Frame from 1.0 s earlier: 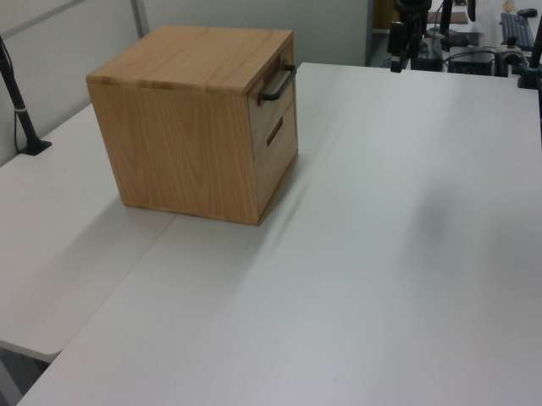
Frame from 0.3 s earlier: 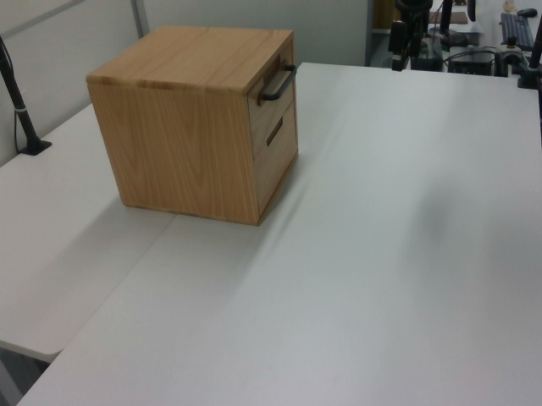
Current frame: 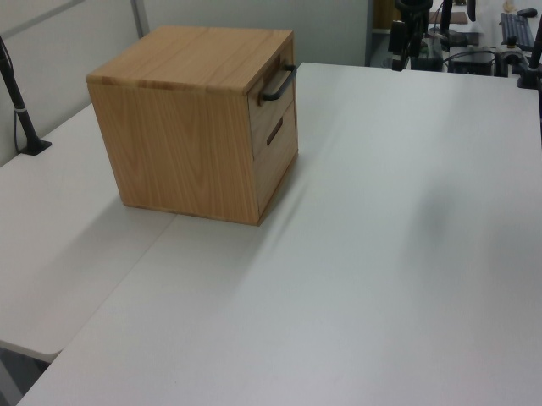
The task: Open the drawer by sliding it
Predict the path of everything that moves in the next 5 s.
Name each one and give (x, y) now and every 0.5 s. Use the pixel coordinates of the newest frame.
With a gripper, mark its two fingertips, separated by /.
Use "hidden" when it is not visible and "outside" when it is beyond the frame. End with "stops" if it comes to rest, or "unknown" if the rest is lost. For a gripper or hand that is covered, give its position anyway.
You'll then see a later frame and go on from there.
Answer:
wooden drawer with black handle: (223, 97) (223, 97) (223, 97) (223, 97) (223, 97) (223, 97) (225, 97) (248, 99) (290, 103) (301, 104) (307, 105)
gripper: (412, 58)/(397, 71) (413, 59)/(399, 73) (389, 64)/(369, 72) (360, 63)/(325, 48) (314, 79)/(288, 60) (293, 93)/(279, 84) (286, 92)/(280, 88) (314, 93)/(308, 89) (361, 97)/(354, 93) (379, 97)/(372, 94) (414, 99)/(384, 91)

